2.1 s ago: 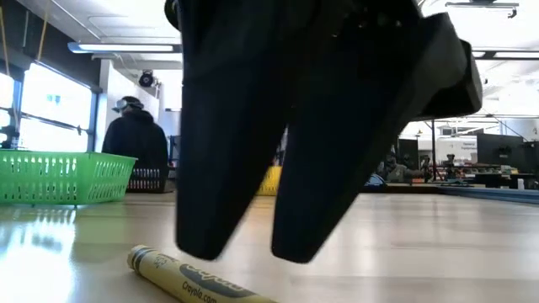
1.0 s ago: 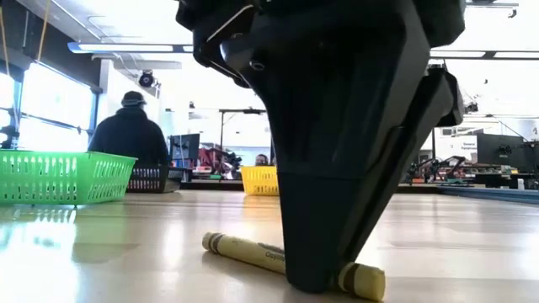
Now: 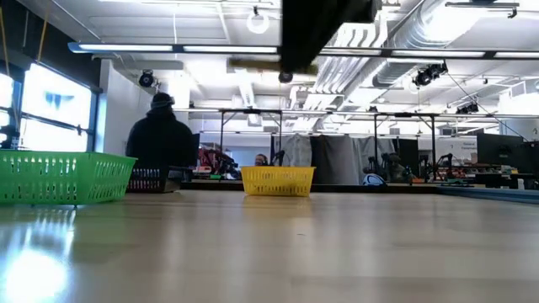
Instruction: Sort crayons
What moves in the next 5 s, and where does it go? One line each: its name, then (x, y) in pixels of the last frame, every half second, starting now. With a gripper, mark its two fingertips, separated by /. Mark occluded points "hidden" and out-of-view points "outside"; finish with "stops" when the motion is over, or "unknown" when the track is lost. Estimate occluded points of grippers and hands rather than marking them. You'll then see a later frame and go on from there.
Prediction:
yellow crayon: (272, 66) (295, 13) (291, 64) (281, 112) hidden hidden hidden hidden hidden hidden hidden
robot's right gripper: (293, 80)/(294, 81) (325, 4)/(325, 5) (301, 70)/(301, 70) (285, 124)/(286, 125) (282, 153)/(284, 153) (278, 151)/(286, 156) (273, 94)/(278, 103) (283, 113)/(289, 121) (329, 81)/(329, 93) (345, 145)/(347, 157) (358, 172)/(359, 183)

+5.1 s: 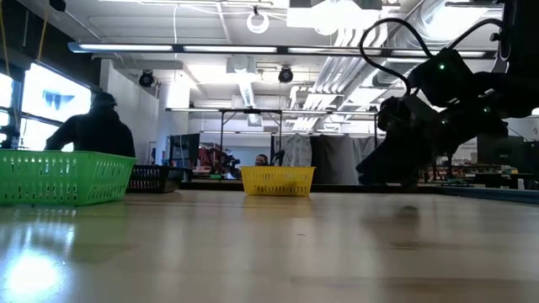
robot's right gripper: (357, 173)/(358, 182) (355, 171)/(356, 180) (368, 128)/(367, 140) (385, 39)/(379, 55) outside outside outside outside (423, 59)/(416, 74) (421, 69)/(415, 84) (421, 69)/(415, 84)

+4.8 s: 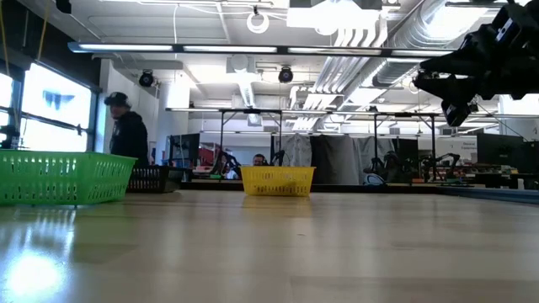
robot's left gripper: outside outside outside outside outside (136, 20)/(131, 12) (145, 39)/(142, 32) (148, 65)/(146, 60) (147, 81)/(145, 77) stops

